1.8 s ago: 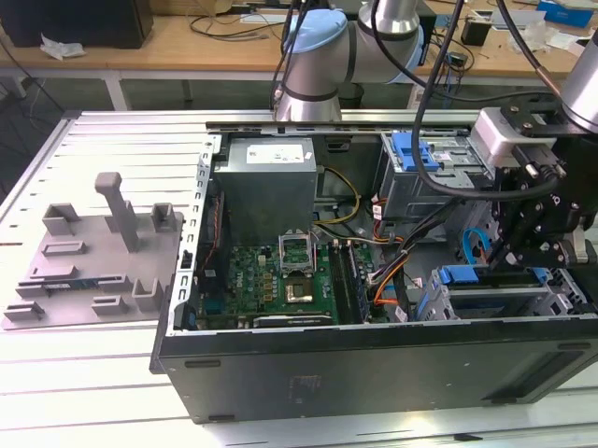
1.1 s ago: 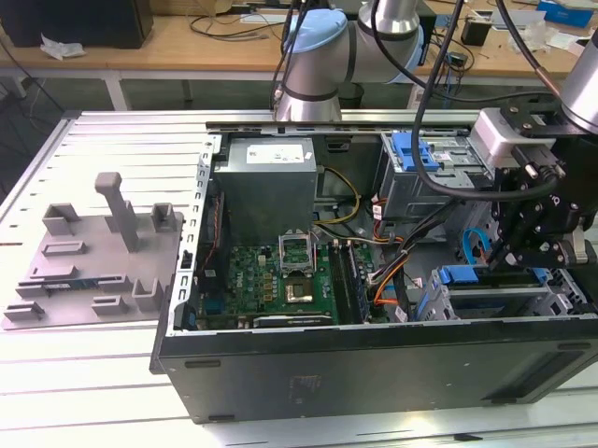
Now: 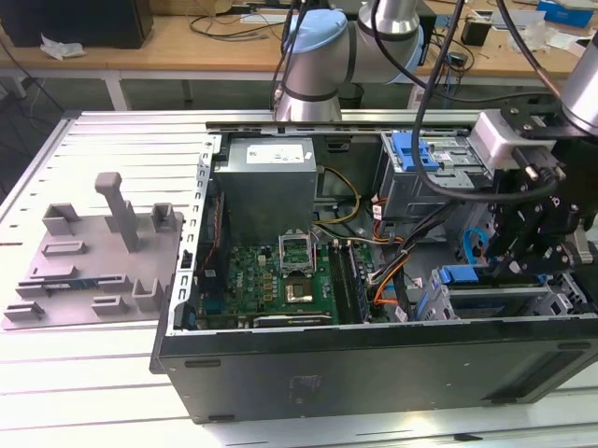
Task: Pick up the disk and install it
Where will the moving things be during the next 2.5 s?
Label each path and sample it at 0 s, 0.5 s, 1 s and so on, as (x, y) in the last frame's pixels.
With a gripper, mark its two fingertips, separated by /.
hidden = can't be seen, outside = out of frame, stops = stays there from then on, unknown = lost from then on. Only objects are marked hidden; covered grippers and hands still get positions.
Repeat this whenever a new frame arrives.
gripper: (495, 257)/(504, 275) (499, 247)/(510, 268) (503, 236)/(515, 257) (501, 228)/(513, 248) (501, 232)/(503, 237) (498, 231)/(498, 231)

